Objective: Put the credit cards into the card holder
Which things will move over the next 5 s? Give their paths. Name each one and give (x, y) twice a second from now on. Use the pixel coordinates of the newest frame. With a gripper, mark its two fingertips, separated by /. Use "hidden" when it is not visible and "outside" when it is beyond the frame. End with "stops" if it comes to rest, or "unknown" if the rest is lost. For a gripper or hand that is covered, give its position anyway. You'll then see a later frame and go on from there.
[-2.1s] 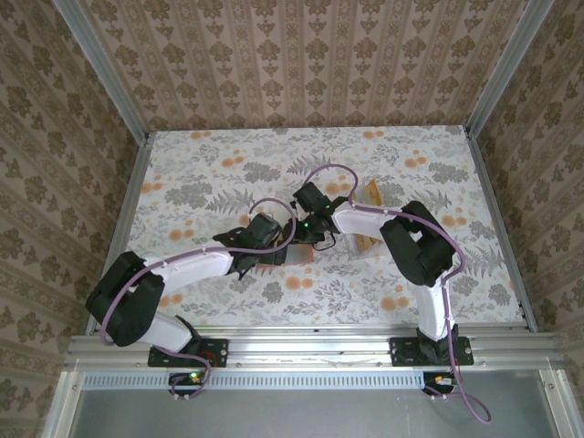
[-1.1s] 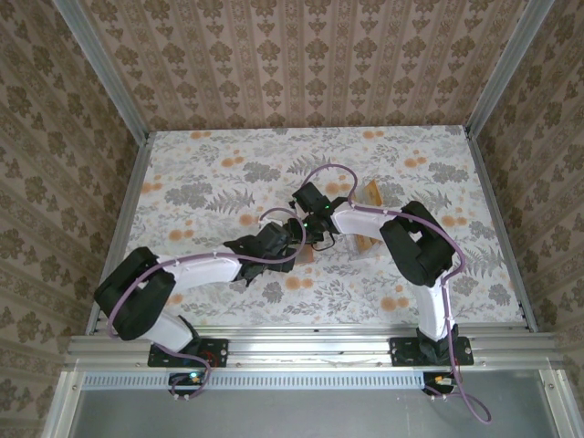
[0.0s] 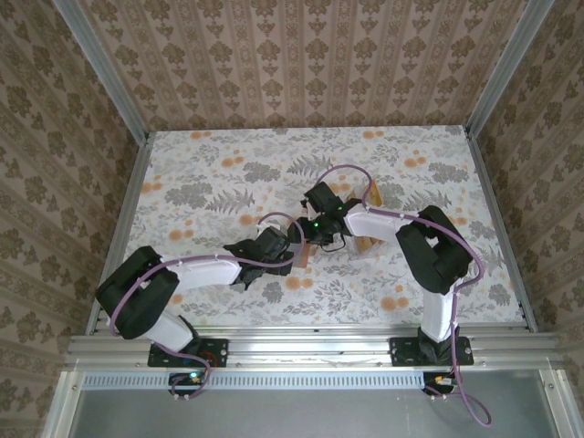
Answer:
robot's left gripper: (254, 250)/(284, 257) (254, 251)/(284, 258) (242, 237)/(274, 241) (244, 243)/(275, 249) (244, 244)/(275, 249) (233, 244)/(264, 245) (233, 245)/(263, 245) (235, 243)/(265, 244) (241, 242)/(271, 244) (244, 244)/(275, 248) (246, 246)/(277, 250)
robot's right gripper: (291, 239)/(305, 240) (290, 241)/(304, 243) (286, 238)/(300, 240) (283, 239)/(295, 240) (280, 238)/(293, 239) (294, 233)/(308, 233) (304, 248)/(312, 247) (318, 240)/(318, 240) (306, 229)/(316, 228) (294, 238)/(303, 238) (289, 237)/(298, 237)

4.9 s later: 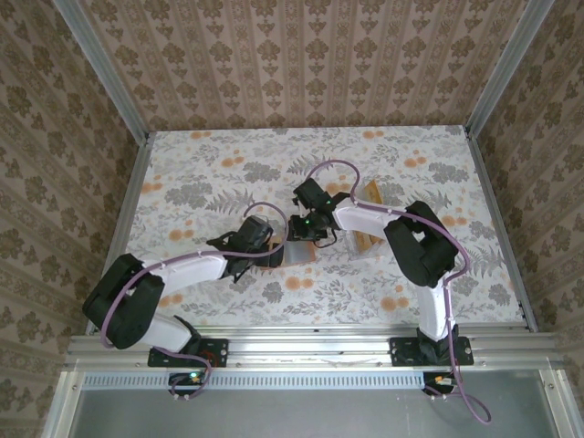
robot's left gripper: (245, 246)/(276, 250) (249, 245)/(280, 251) (254, 244)/(285, 249) (251, 242)/(282, 246) (250, 244)/(281, 249) (255, 246)/(285, 252) stops

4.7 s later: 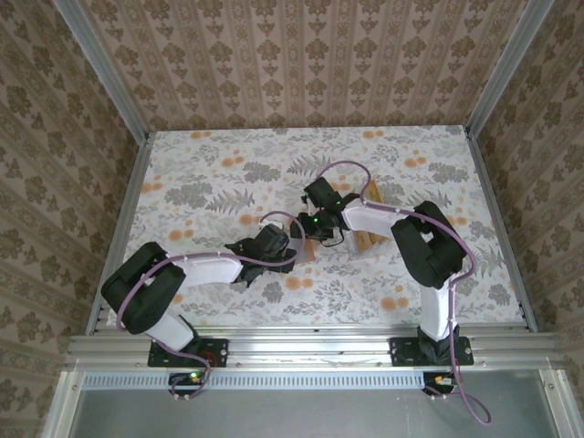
robot's left gripper: (258, 247)/(287, 254) (258, 247)/(287, 254) (257, 247)/(287, 255) (243, 241)/(274, 243) (238, 253)/(268, 254) (251, 251)/(281, 255) stops

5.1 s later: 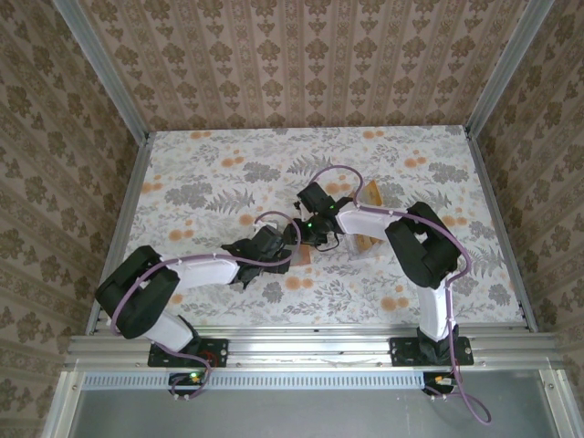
robot's left gripper: (252, 249)/(282, 255) (252, 249)/(282, 255) (250, 244)/(281, 249) (224, 239)/(256, 239) (213, 244)/(245, 241) (216, 247)/(248, 245) (226, 249)/(257, 248) (226, 247)/(257, 246) (233, 244)/(264, 245) (242, 243)/(272, 246) (240, 248)/(271, 250)
robot's right gripper: (287, 242)/(298, 242) (287, 240)/(299, 240) (283, 237)/(294, 238) (273, 237)/(284, 239) (253, 243)/(264, 245) (250, 241)/(262, 243) (278, 220)/(292, 221) (307, 249)/(318, 248) (317, 246)/(317, 246) (324, 243)/(324, 243) (323, 244)/(326, 244)

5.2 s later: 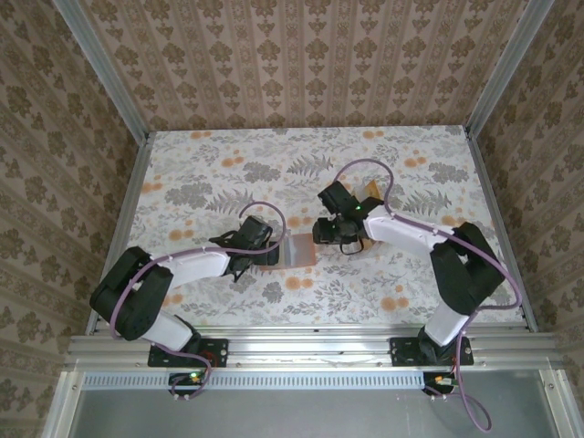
robot's right gripper: (319, 236)/(332, 236) (346, 225)/(360, 224) (355, 230)/(368, 228) (357, 231)/(367, 229) (357, 230)/(368, 229) (362, 232)/(373, 230) (362, 233)/(372, 231) (363, 232)/(373, 230) (363, 234)/(371, 232) (363, 235)/(365, 235) (360, 233)/(360, 233)

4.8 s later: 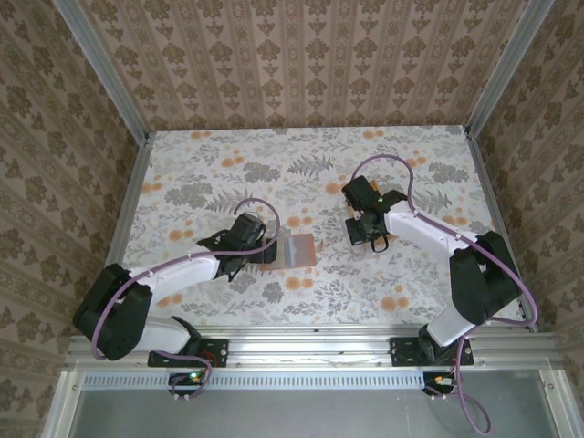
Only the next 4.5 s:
yellow credit card: (359, 236) (356, 228) (330, 231) (308, 235) (297, 235) (295, 243) (290, 244) (290, 245) stops
robot's right gripper: (362, 234)/(362, 234) (356, 222)/(356, 222) (330, 230)/(330, 230) (312, 233)/(312, 233) (301, 236)/(301, 236) (299, 242)/(299, 242) (295, 242)/(295, 242) (295, 244)/(295, 244) (294, 246)/(294, 246) (295, 249)/(295, 249)

